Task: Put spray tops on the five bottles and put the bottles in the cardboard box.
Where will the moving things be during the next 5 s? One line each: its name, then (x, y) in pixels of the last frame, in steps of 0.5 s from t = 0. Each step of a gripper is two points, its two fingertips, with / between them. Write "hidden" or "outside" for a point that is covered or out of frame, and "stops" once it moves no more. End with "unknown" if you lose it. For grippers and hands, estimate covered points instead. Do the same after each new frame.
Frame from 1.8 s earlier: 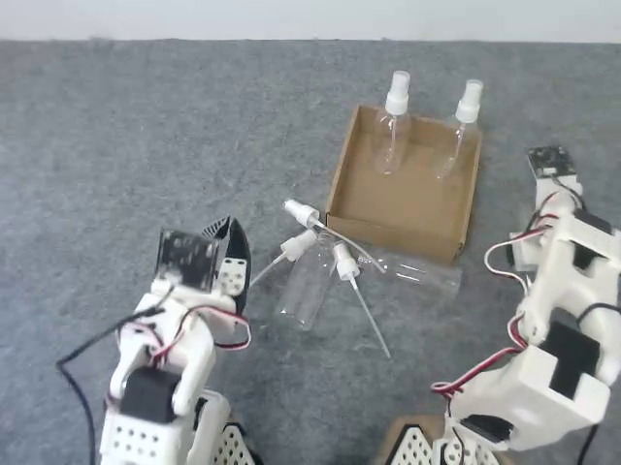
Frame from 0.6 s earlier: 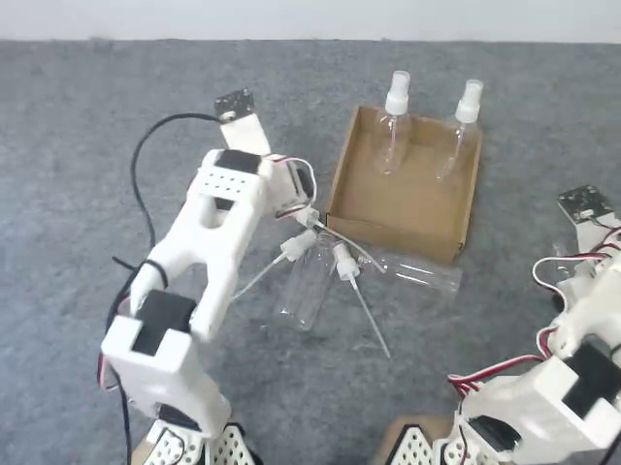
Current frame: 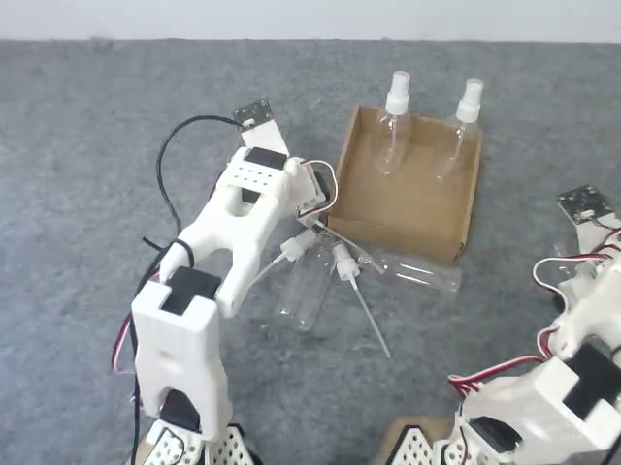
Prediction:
white spray top with tube: (325, 230) (314, 252) (296, 185) (229, 182) (283, 317) (338, 452) (336, 451) stops
clear plastic bottle: (309, 283) (297, 293) stops
left gripper: (293, 216)/(316, 201) (295, 215)/(307, 209) (275, 155)/(288, 149) (215, 145)/(231, 147) (204, 160)/(216, 162) (192, 174)/(202, 176) (196, 205)/(206, 206) (200, 235)/(210, 236) (204, 265)/(213, 265) (204, 288)/(213, 289) (204, 293)/(214, 294)

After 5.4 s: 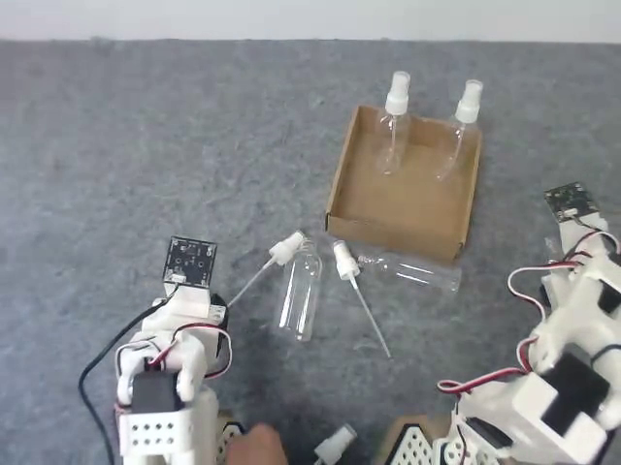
white spray top with tube: (333, 448) (304, 367) (275, 287) (245, 207) (235, 199) stops
left gripper: (205, 293)/(214, 294) (205, 293)/(214, 294) (205, 293)/(214, 294) (205, 293)/(214, 294) (205, 293)/(214, 294) (205, 293)/(214, 294) (204, 292)/(214, 293) (142, 238)/(167, 240) (173, 197)/(207, 209) (205, 171)/(240, 188) (238, 169)/(264, 185)

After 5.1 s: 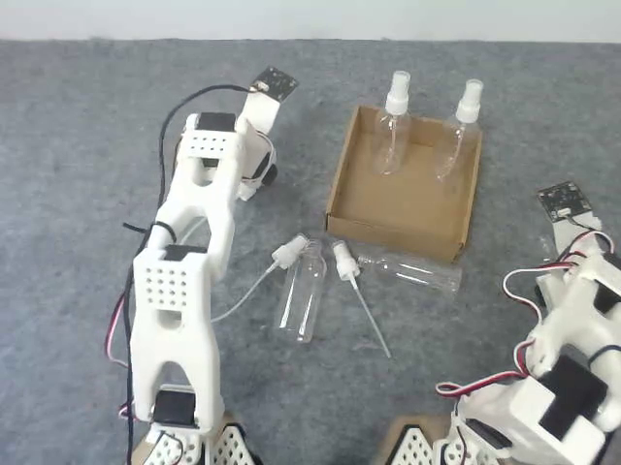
white spray top with tube: (235, 199) (236, 207) (236, 216) hidden hidden hidden hidden hidden hidden hidden hidden
left gripper: (244, 169)/(269, 184) (249, 175)/(271, 187) (254, 181)/(273, 191) (250, 224)/(268, 232) (242, 275)/(259, 284) (244, 279)/(261, 287) (245, 281)/(263, 290) (245, 282)/(263, 291) (245, 282)/(263, 290) (245, 281)/(262, 290) (222, 253)/(242, 260)
right gripper: (541, 286)/(578, 270) (541, 286)/(578, 270) (541, 286)/(578, 270) (543, 287)/(580, 272) (546, 284)/(582, 269) (543, 262)/(578, 248) (544, 264)/(575, 247) (547, 266)/(576, 250) (518, 244)/(550, 228) (469, 211)/(505, 194) (409, 206)/(447, 186)

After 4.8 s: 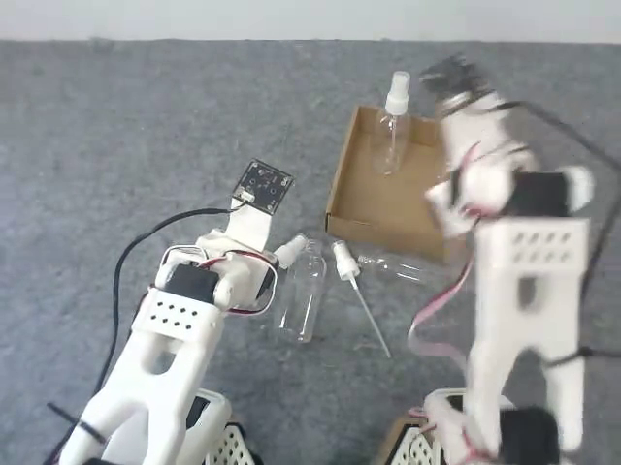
white spray top with tube: hidden hidden hidden (162, 173) (196, 188) (229, 204) (250, 219) (263, 233) (271, 242) stops
left gripper: (244, 281)/(262, 290) (189, 212)/(212, 215) (133, 143)/(162, 140) (117, 110)/(148, 105) (160, 132)/(189, 129) (203, 154)/(229, 153) (222, 162)/(249, 163) (225, 162)/(255, 163) (231, 161)/(260, 163) (240, 160)/(262, 162) (245, 163)/(260, 166)
right gripper: (439, 192)/(477, 174) (365, 226)/(401, 203) (292, 261)/(325, 231) (246, 282)/(278, 246) (244, 281)/(274, 242) (242, 281)/(270, 238) (244, 279)/(273, 236) (250, 275)/(279, 235) stops

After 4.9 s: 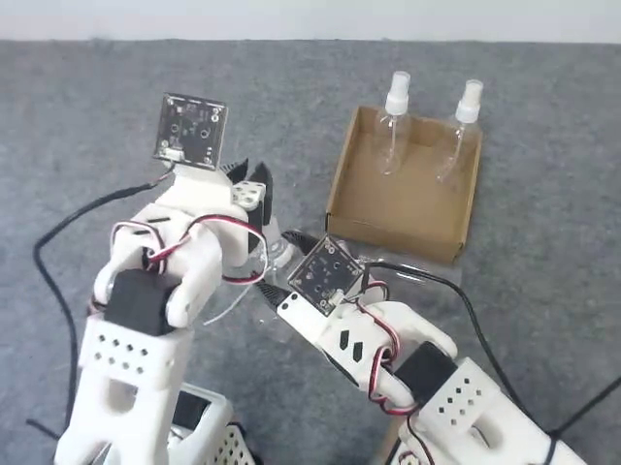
white spray top with tube: (271, 243) (270, 246) (276, 204) (282, 162) (275, 140) (285, 142) (354, 123) (395, 106) (386, 122) (385, 133) (384, 137)
clear plastic bottle: (278, 275) (278, 277) (283, 240) (289, 203) (285, 184) (293, 184) (352, 158) (386, 136) (377, 150) (378, 157) (377, 161)
left gripper: (247, 159)/(263, 162) (235, 181)/(249, 184) (240, 199)/(271, 208) (245, 216)/(292, 232) (250, 220)/(303, 245) (251, 208)/(304, 236) (250, 208)/(288, 222) (240, 206)/(249, 208) (228, 202)/(235, 203) stops
right gripper: (254, 278)/(282, 233) (253, 274)/(282, 237) (258, 234)/(292, 204) (262, 194)/(303, 170) (258, 176)/(301, 154) (264, 181)/(308, 158) (320, 155)/(366, 138) (362, 131)/(405, 121) (357, 140)/(398, 131) (358, 146)/(398, 137) (357, 150)/(398, 141)

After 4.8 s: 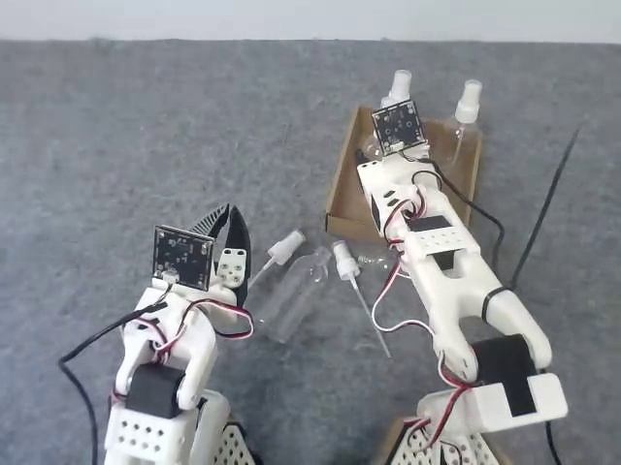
white spray top with tube: (384, 137) (384, 137) (387, 137) (397, 139) (402, 144) (399, 144) hidden hidden hidden hidden (379, 146)
clear plastic bottle: (377, 161) (377, 161) (379, 162) (386, 166) (388, 171) hidden hidden hidden (376, 174) stops
right gripper: (357, 150)/(398, 141) (357, 150)/(398, 141) (358, 151)/(399, 143) (364, 155)/(405, 149) (364, 163)/(408, 155) (364, 155)/(408, 148) (363, 154)/(408, 147) (361, 145)/(407, 138) (357, 117)/(405, 108) (356, 126)/(405, 111) (362, 217)/(402, 199)

